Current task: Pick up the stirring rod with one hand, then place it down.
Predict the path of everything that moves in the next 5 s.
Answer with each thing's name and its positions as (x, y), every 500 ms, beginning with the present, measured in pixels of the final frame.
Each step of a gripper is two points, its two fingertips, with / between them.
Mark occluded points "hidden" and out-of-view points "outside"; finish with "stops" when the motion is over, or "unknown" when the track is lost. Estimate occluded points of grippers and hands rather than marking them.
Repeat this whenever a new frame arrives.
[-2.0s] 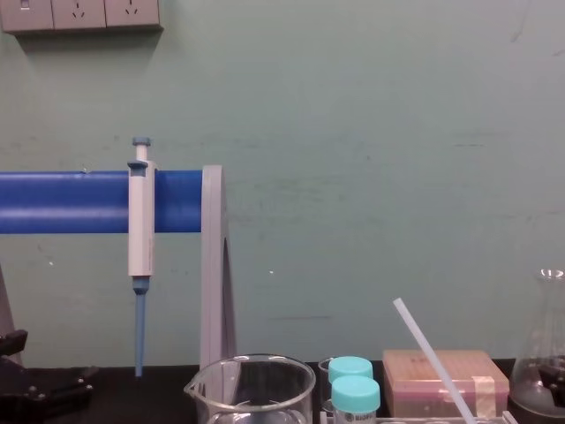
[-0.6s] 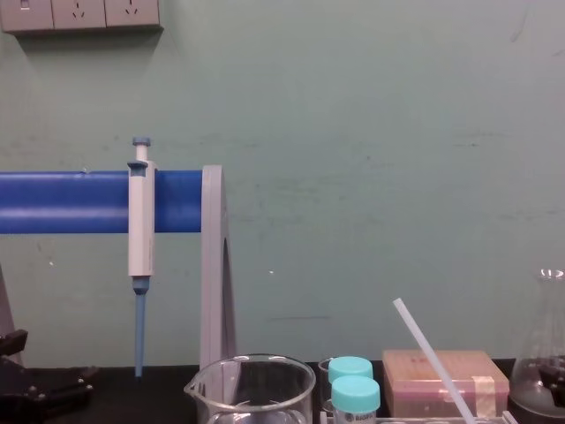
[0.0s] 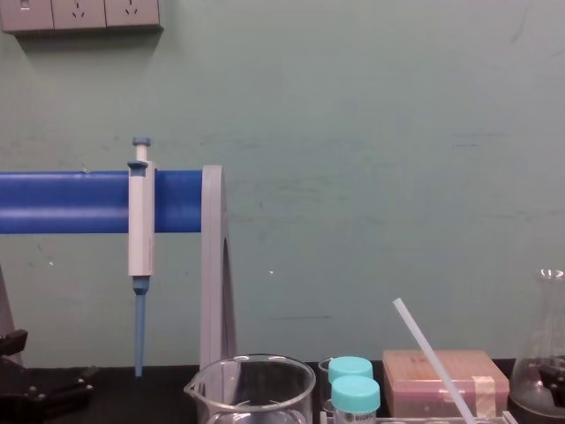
translucent white stirring rod: (466, 413) (466, 413) (466, 413) (466, 413) (466, 413) (466, 413) (466, 413) (466, 410) (465, 390) (470, 349) (484, 275)
right black gripper: (540, 375)/(563, 343) (533, 364)/(563, 331) (489, 357)/(536, 323) (432, 368)/(475, 336) (408, 376)/(451, 345) (402, 380)/(444, 349) (408, 374)/(438, 352) (418, 362)/(430, 352) (422, 338)/(433, 329) (434, 293)/(444, 286) (458, 217)/(467, 212)

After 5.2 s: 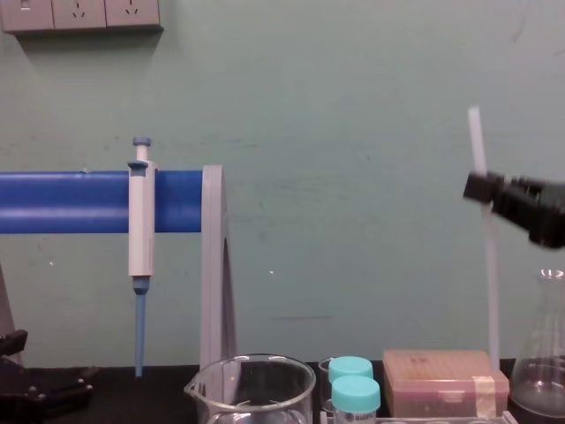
translucent white stirring rod: (489, 245) (495, 198) (496, 203) (496, 207) (496, 208) (495, 209) (494, 210) (493, 213) (494, 234) (496, 281) (489, 328)
right black gripper: (467, 186)/(476, 182) (473, 143)/(483, 139) (473, 148)/(483, 143) (473, 151)/(483, 146) (473, 153)/(482, 148) (471, 154)/(481, 149) (470, 154)/(480, 149) (469, 157)/(479, 152) (471, 179)/(481, 174) (474, 227)/(484, 222) (465, 273)/(475, 267)

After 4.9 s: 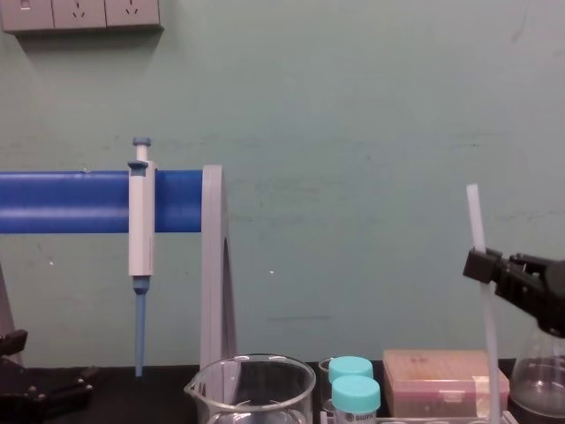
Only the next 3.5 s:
translucent white stirring rod: (489, 319) (486, 367) (484, 396) (483, 399) (472, 404) (470, 411) stops
right black gripper: (466, 263)/(476, 258) (462, 310)/(471, 305) (459, 339)/(469, 334) (457, 343)/(467, 337) (446, 346)/(466, 330) (454, 342)/(488, 319) (520, 324)/(558, 301) (533, 384)/(563, 353)

